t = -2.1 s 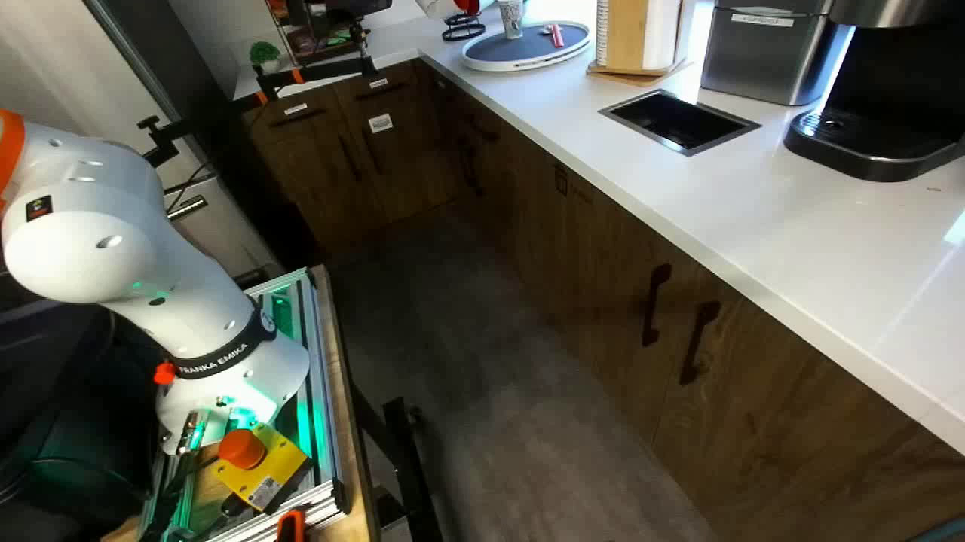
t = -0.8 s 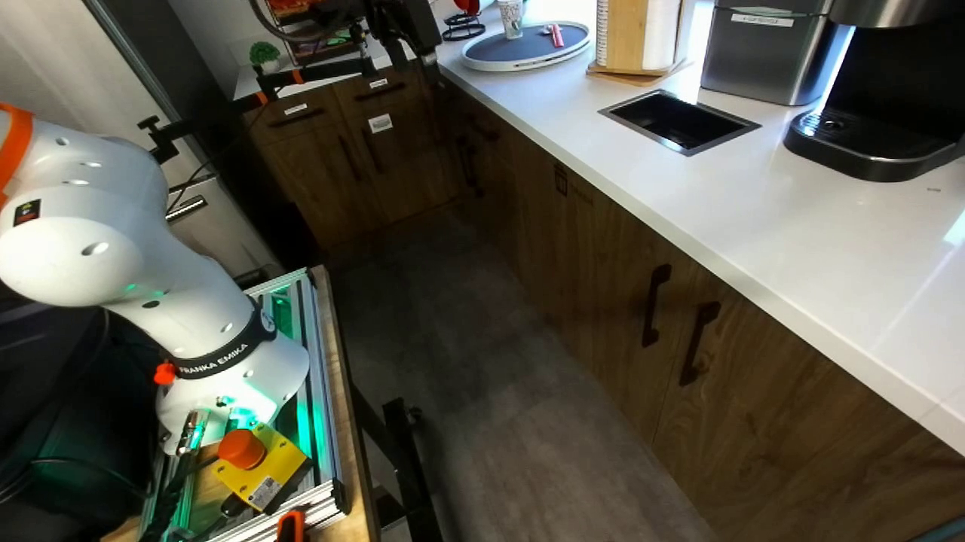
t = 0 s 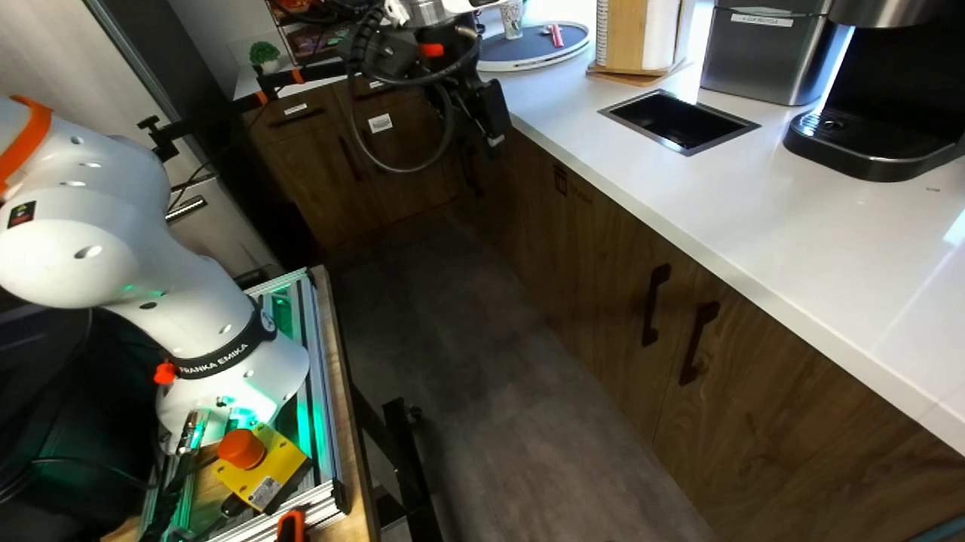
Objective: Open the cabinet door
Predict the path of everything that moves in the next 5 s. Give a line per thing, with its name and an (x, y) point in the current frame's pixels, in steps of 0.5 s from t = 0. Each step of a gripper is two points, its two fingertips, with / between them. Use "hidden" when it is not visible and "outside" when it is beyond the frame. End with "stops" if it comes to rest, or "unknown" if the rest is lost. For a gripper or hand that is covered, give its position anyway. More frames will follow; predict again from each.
gripper: (495, 157)/(458, 138) (572, 210)/(537, 187) (604, 252)/(570, 227) (618, 249)/(585, 222) (620, 251)/(588, 224) (635, 270)/(603, 240) (655, 277)/(624, 251) (663, 283)/(633, 257) (664, 278)/(645, 261) (665, 277)/(653, 267) (659, 275)/(654, 271)

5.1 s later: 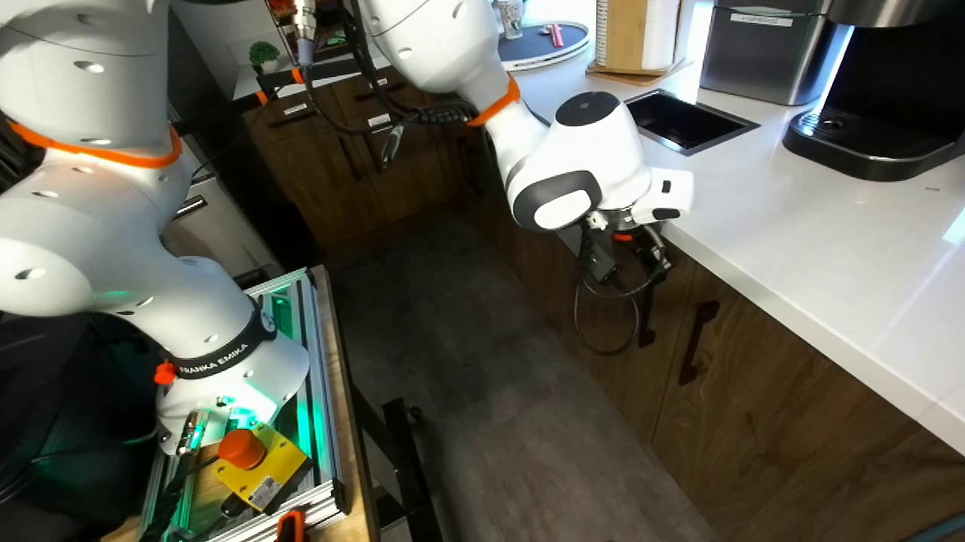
wooden cabinet door: (602, 288) (591, 292) (571, 297) (551, 299) (533, 299) (516, 298) (505, 298) (499, 298) (499, 298) (520, 298) (535, 298)
gripper: (657, 276)/(653, 272) (630, 285)/(626, 281) (593, 295)/(591, 290) (542, 305)/(541, 300) (504, 308)/(505, 302) (477, 309)/(479, 303) (448, 309)/(455, 297) (452, 274)/(464, 241) (453, 237)/(453, 201) (493, 277)/(490, 240) (505, 274)/(497, 229)

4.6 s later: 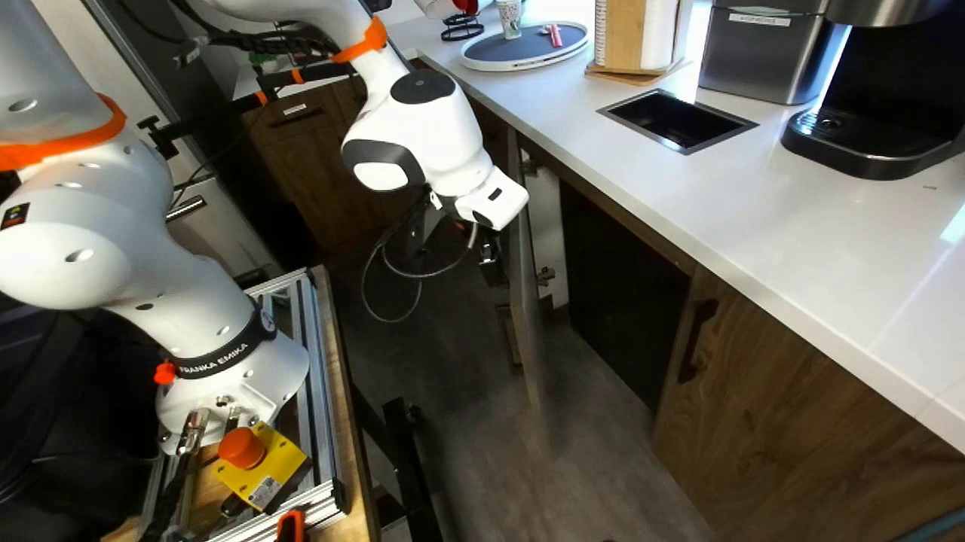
wooden cabinet door: (525, 298) (537, 298) (538, 298) (537, 298) (537, 298) (537, 298) (537, 298) (531, 298) (514, 299) (490, 299) (476, 299)
gripper: (504, 284)/(500, 246) (505, 265)/(494, 219) (546, 221)/(523, 175) (594, 233)/(570, 185) (603, 243)/(588, 211) (587, 278)/(586, 275) (569, 282)/(569, 281) (543, 261)/(543, 260) (505, 250)/(505, 249) (477, 251)/(477, 251) (461, 236)/(461, 236)

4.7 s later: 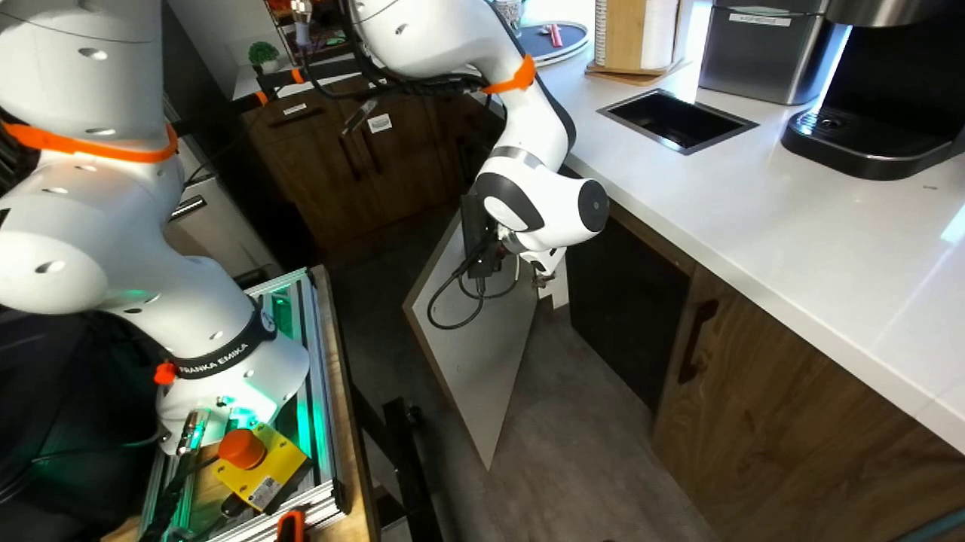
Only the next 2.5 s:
wooden cabinet door: (480, 300) (473, 299) (466, 299) stops
gripper: (469, 247)/(469, 247) (455, 228)/(455, 227) (453, 224)/(453, 224) (491, 223)/(489, 214) (512, 219)/(495, 184) (536, 209)/(496, 167)

